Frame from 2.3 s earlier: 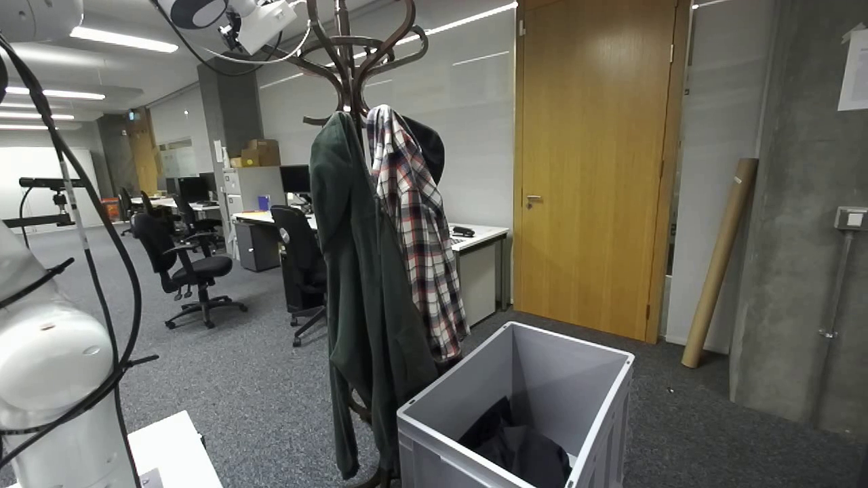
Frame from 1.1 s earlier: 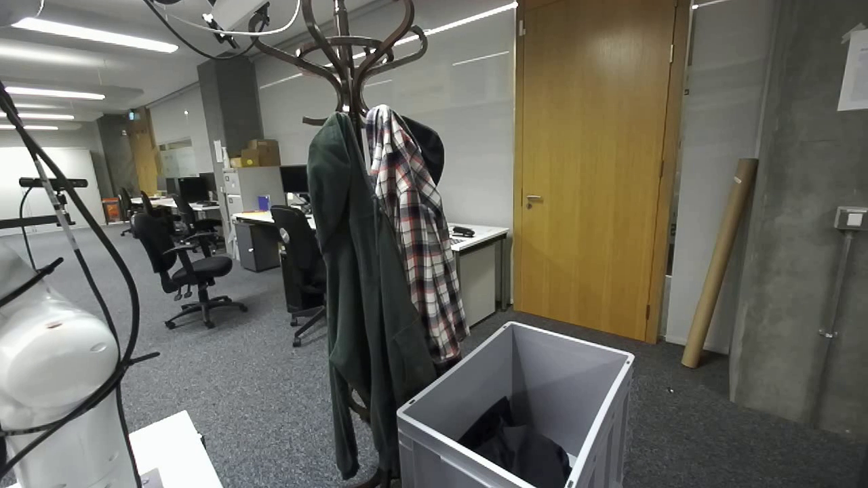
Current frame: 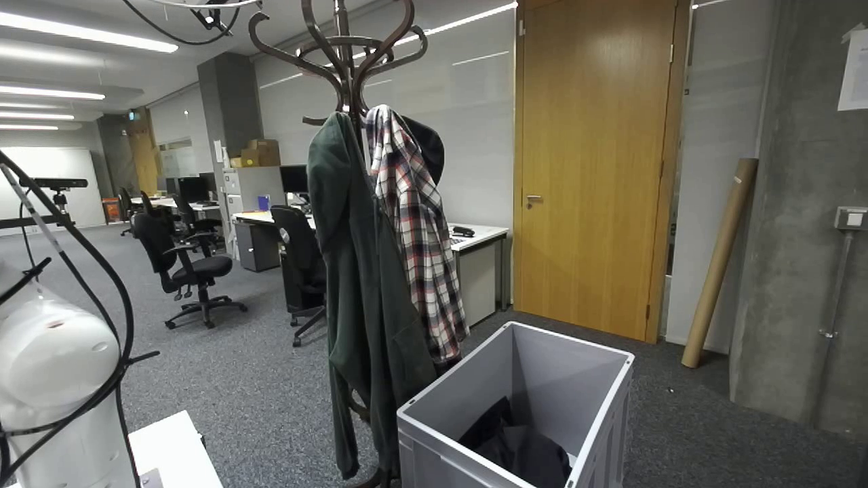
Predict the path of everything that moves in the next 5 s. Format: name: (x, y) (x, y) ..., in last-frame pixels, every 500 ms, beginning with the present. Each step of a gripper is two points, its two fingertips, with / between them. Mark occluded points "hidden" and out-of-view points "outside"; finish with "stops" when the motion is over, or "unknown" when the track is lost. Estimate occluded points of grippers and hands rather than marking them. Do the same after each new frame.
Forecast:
gripper: (261, 6)/(235, 32) outside/(235, 20) outside/(249, 16) outside/(256, 13) outside/(255, 12) outside/(258, 14) outside/(269, 11) outside/(273, 22) outside/(273, 27) (299, 9)/(267, 35) (289, 21)/(255, 45)

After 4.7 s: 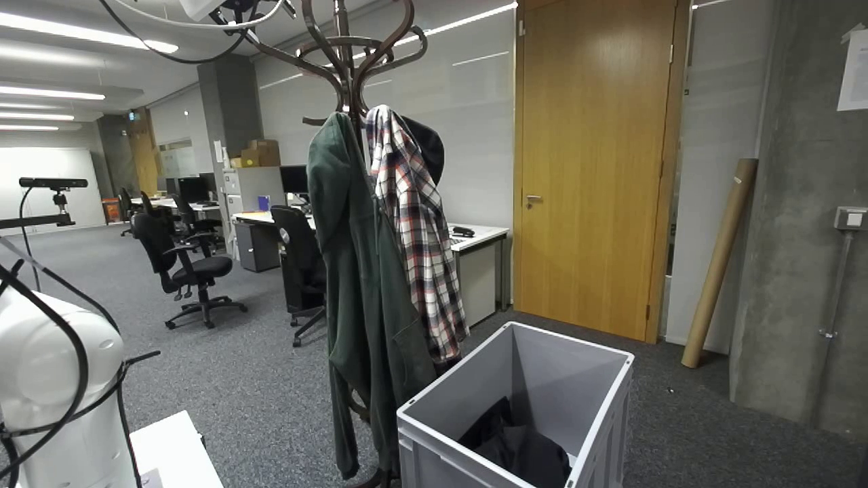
gripper: (295, 15)/(261, 40) (290, 23)/(256, 47) (305, 51)/(272, 70) (305, 60)/(273, 76) (305, 61)/(273, 77) (309, 80)/(277, 94) (312, 97)/(280, 109) (313, 99)/(280, 111) (316, 114)/(285, 127) (315, 122)/(283, 134) (315, 121)/(283, 134)

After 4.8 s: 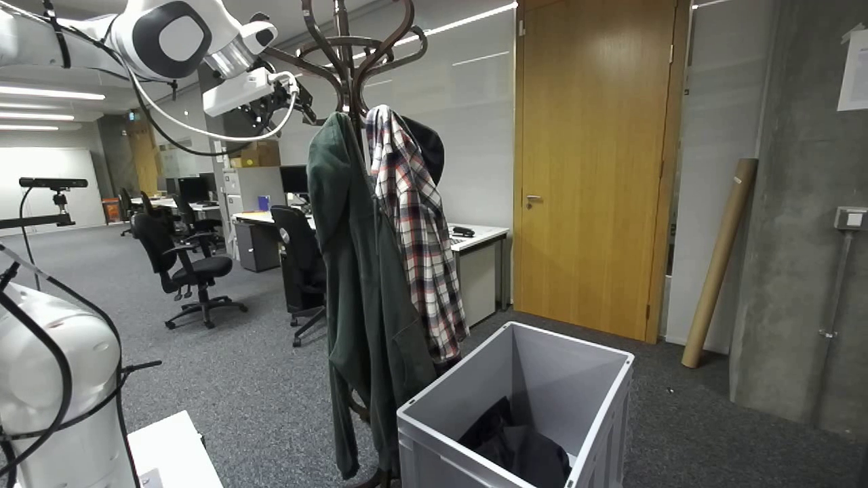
gripper: (315, 122)/(283, 134) (315, 125)/(284, 137) (316, 127)/(286, 139) (318, 123)/(288, 136) (320, 121)/(291, 134) (323, 124)/(294, 137) (324, 123)/(296, 136) (324, 123)/(296, 136) (324, 132)/(296, 145) (330, 141)/(303, 153) (334, 127)/(308, 141)

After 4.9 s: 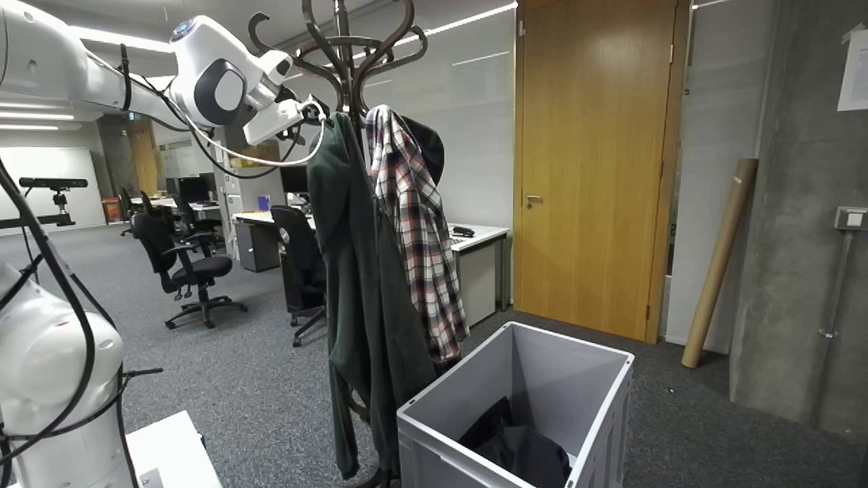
dark green hoodie: (368, 293) (368, 293) (367, 292) (364, 290) (365, 282) (372, 271) (382, 264) (396, 283) (408, 289) (402, 293) (430, 303)
gripper: (333, 127)/(306, 141) (342, 135)/(318, 148) (337, 128)/(328, 133) (334, 99)/(333, 100) (344, 71)/(343, 72) (365, 54)/(364, 56) (390, 24)/(389, 27) (398, 35)/(397, 37) (399, 34)/(398, 37) (403, 43)/(402, 45) (456, 47)/(455, 49)

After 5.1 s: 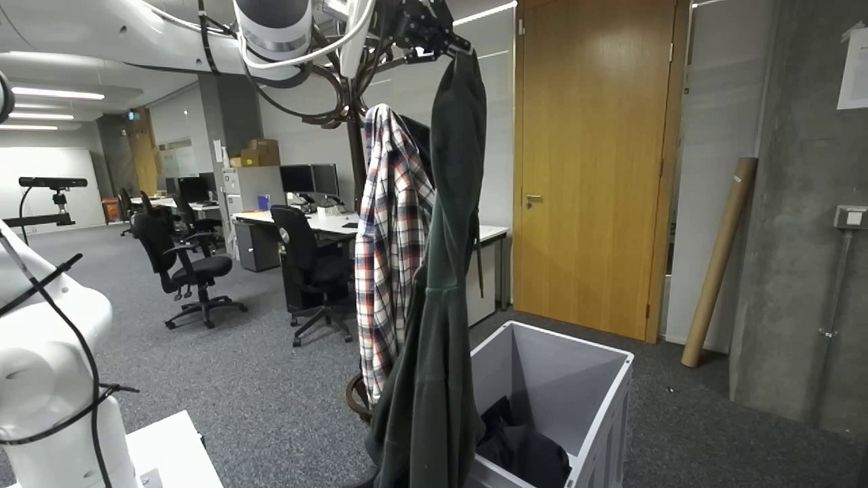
dark green hoodie: (438, 306) (455, 329) (462, 342) (463, 347) (469, 358) (472, 365) (472, 367) (472, 370) (473, 375) stops
gripper: (473, 52)/(471, 54) (496, 79)/(495, 81) (501, 100)/(499, 102) (502, 105)/(500, 107) (514, 123)/(512, 125) (534, 155)/(532, 156) (525, 170)/(523, 170) (507, 162)/(506, 162) (508, 171)/(506, 171) (500, 178)/(499, 178) (511, 177)/(508, 178)

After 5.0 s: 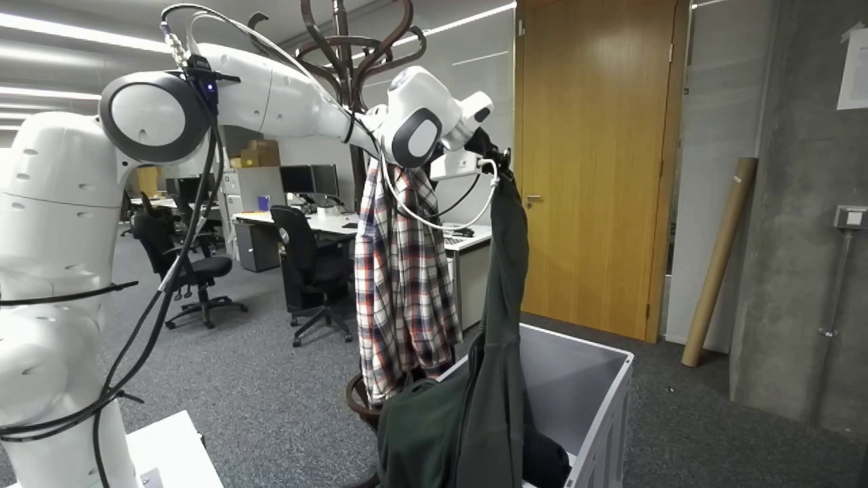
dark green hoodie: (473, 377) (456, 447) stops
gripper: (511, 177)/(508, 178) (530, 173)/(509, 177) (531, 161)/(502, 167) (531, 166)/(502, 172) (504, 201)/(476, 203) (479, 240)/(447, 242) (474, 248)/(441, 250) (472, 265)/(443, 266) (456, 314)/(433, 306) (459, 326)/(438, 315) (454, 341)/(433, 328)

